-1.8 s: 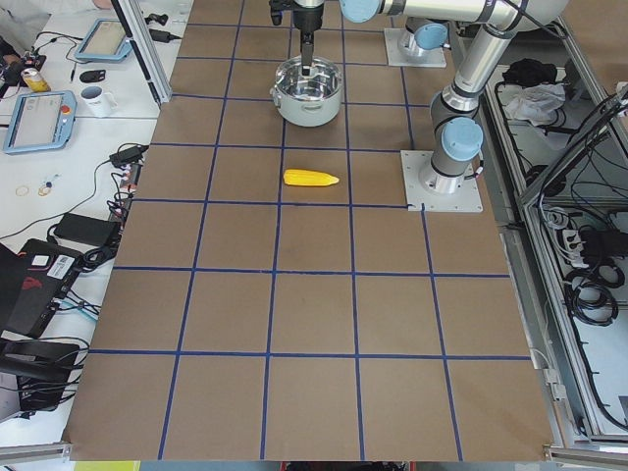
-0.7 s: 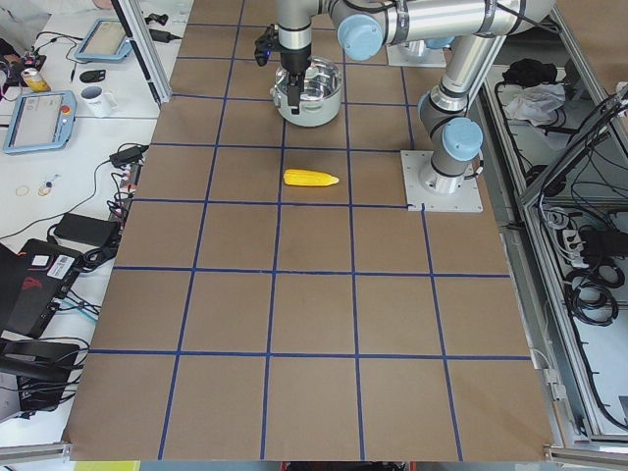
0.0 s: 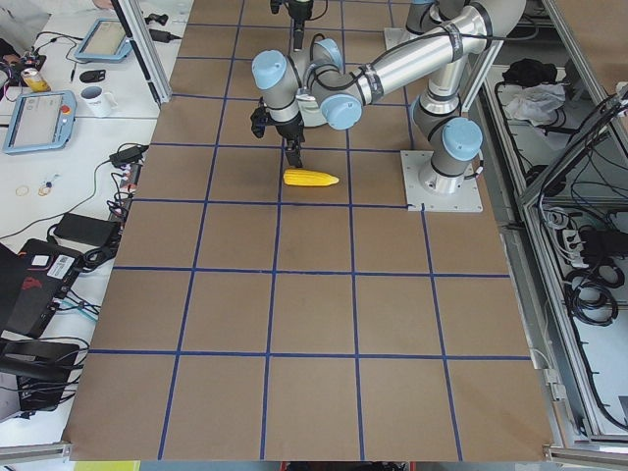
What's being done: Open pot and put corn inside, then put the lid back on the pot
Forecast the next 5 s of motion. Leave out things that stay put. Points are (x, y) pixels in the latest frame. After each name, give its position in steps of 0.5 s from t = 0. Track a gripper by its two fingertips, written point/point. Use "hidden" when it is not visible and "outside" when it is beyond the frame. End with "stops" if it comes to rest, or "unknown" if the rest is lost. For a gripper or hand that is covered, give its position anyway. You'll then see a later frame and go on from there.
yellow corn cob: (310, 178) (310, 178) (310, 178) (310, 177) (312, 173) (314, 168) (315, 160) (311, 124) (307, 89) (306, 69) (312, 76)
glass pot lid: (308, 77) (308, 77) (308, 77) (308, 75) (301, 51) (294, 27) (287, 5) hidden hidden hidden hidden
robot's left gripper: (301, 168)/(303, 145) (304, 175)/(305, 152) (304, 184)/(304, 161) (304, 189)/(304, 165) (306, 190)/(305, 168) (307, 185)/(306, 174) (310, 167)/(309, 156) (295, 118)/(294, 111) (294, 79)/(292, 71) (305, 72)/(304, 64) (308, 81)/(307, 74)
robot's right gripper: (295, 57)/(296, 41) (299, 66)/(301, 51) (303, 73)/(305, 58) (305, 75)/(306, 63) (304, 73)/(304, 65) (297, 46)/(297, 38) outside outside stops

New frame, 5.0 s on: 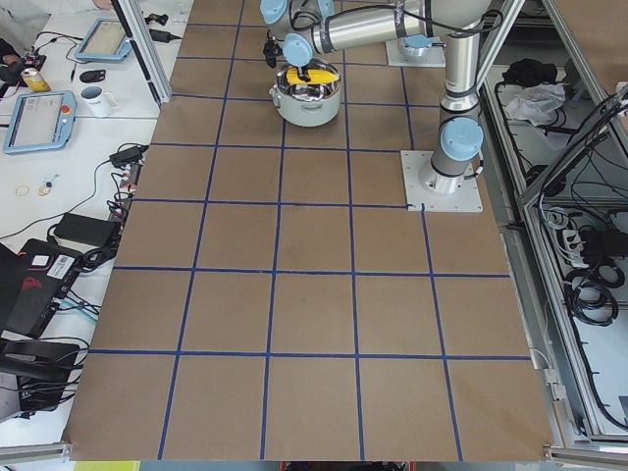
yellow corn cob: (312, 77) (309, 82) (306, 87) stops
glass pot lid: hidden hidden hidden hidden (299, 16) (303, 46) (304, 60) (304, 73) (306, 75) stops
robot's left gripper: (308, 81)/(307, 74) (305, 87)/(304, 81) (303, 91)/(299, 72) (294, 92)/(291, 74) (279, 92)/(280, 73) (275, 81)/(278, 64) (282, 80)/(286, 62) (293, 83)/(296, 65) stops
robot's right gripper: outside outside outside outside outside (296, 41)/(295, 33) (299, 63)/(297, 56) (301, 69)/(300, 62) (304, 72)/(303, 64) stops

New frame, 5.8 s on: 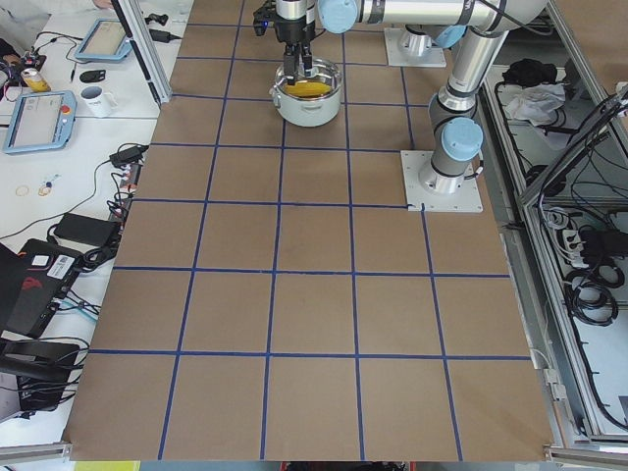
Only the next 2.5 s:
robot's right gripper: (306, 75)/(305, 67) (301, 68)/(298, 54) (297, 18)/(292, 4) outside outside outside

